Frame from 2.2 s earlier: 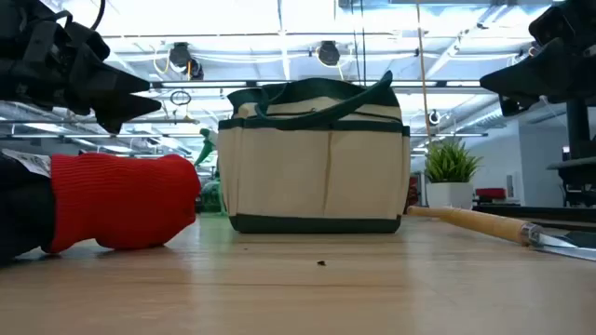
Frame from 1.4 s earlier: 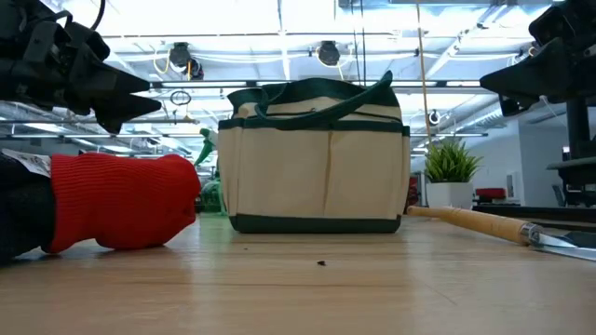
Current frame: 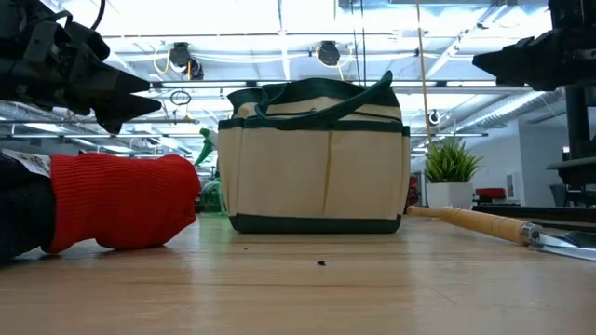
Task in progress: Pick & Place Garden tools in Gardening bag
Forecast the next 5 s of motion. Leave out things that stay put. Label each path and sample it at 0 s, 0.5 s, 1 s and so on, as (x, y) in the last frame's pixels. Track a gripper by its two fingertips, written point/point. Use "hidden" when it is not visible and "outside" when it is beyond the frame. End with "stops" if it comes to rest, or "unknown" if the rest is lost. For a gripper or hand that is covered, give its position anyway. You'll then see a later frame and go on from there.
robot's left gripper: (162, 106)/(149, 87) (163, 100)/(150, 80) (161, 48)/(144, 12) (157, 20)/outside (139, 34)/outside (73, 81)/(70, 18) (79, 92)/(78, 35) (115, 108)/(123, 39) (132, 125)/(149, 52) (111, 177)/(129, 124) (112, 188)/(128, 141)

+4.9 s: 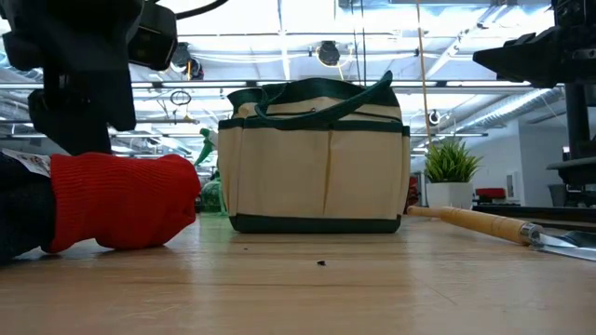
red and black gardening gloves: (91, 202) (89, 206) (74, 203) (66, 202) (61, 202) (64, 198) (64, 173) (102, 81) (200, 61) (299, 40) (326, 44)
robot's left gripper: (113, 182)/(130, 132) (115, 219)/(135, 186) (102, 244)/(118, 225) (98, 244)/(104, 225) (99, 243)/(98, 229) (102, 236)/(101, 234) (102, 217)/(101, 213) (182, 72)/(184, 60) outside (352, 21)/(356, 17) (364, 45)/(368, 41)

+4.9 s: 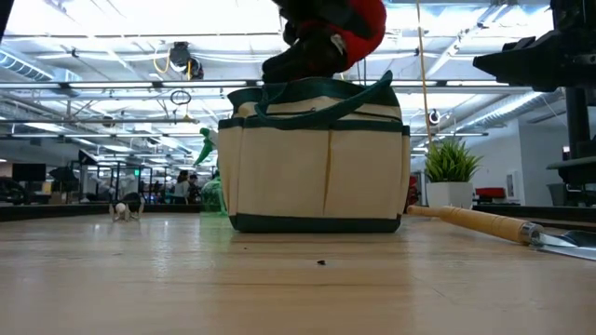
red and black gardening gloves: (326, 44) (326, 47) (326, 47) (343, 69) (324, 96) (317, 100) (316, 101) (315, 102) (314, 104) (314, 106) hidden
beige and green gardening bag: (314, 157) (314, 157) (314, 157) (314, 157) (305, 157) (296, 156) stops
robot's left gripper: (365, 42)/(368, 38) (364, 46)/(367, 42) (364, 46)/(367, 42) (377, 71)/(381, 68) (348, 103)/(349, 102) (342, 110)/(342, 109) (340, 112)/(341, 111) (340, 112)/(341, 111) (340, 112)/(341, 111) (337, 108)/(338, 109) (332, 102)/(331, 103)

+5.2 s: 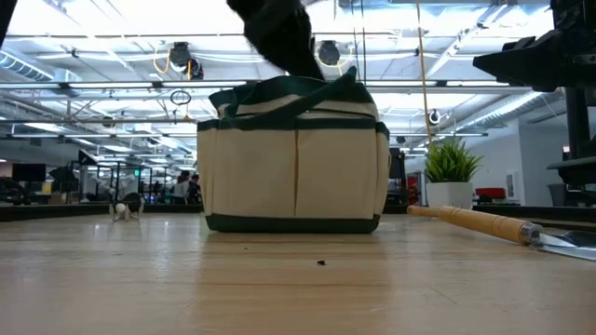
robot's left gripper: (331, 93)/(330, 94) (303, 34)/(308, 20) (258, 39)/(264, 30) (241, 61)/(253, 64) (231, 89)/(245, 90) (225, 100)/(239, 98) (211, 112)/(227, 106) (216, 139)/(231, 135) (206, 147)/(221, 144) (212, 157)/(225, 155) (217, 160)/(223, 159)

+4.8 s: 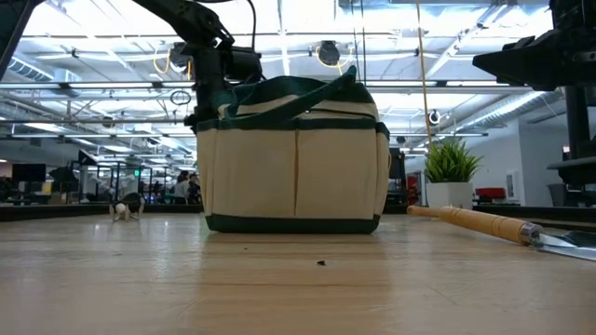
green spray bottle: hidden hidden hidden (235, 89) (254, 42) (273, 3) (261, 60) (244, 93) (235, 113) (234, 121) (233, 122)
beige and green gardening bag: (293, 156) (293, 156) (293, 156) (293, 156) (293, 156) (293, 156) (293, 156) (288, 156) (281, 156) stops
robot's left gripper: (215, 160)/(225, 159) (219, 160)/(221, 159) (216, 132)/(218, 132) (213, 64)/(215, 61) outside outside (237, 34)/(237, 31) (224, 65)/(224, 62) (221, 85)/(221, 83) (224, 111)/(224, 108) (227, 112)/(227, 110)

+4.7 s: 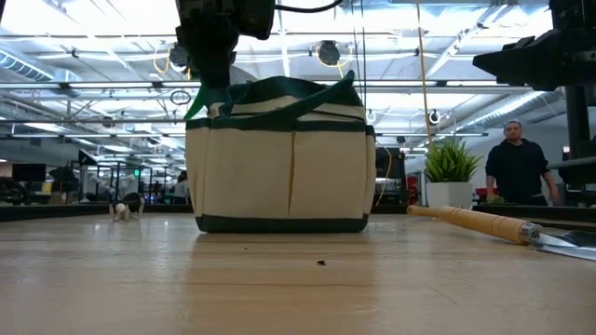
robot's left gripper: (226, 110)/(226, 108) (227, 113)/(228, 110) (224, 116)/(227, 105) (222, 100)/(226, 81) (225, 84)/(231, 63) (220, 51)/(229, 24) (211, 32)/(221, 4) (211, 31)/(221, 4) (209, 33)/(220, 7) (183, 48)/(201, 31) (149, 60)/(173, 52)

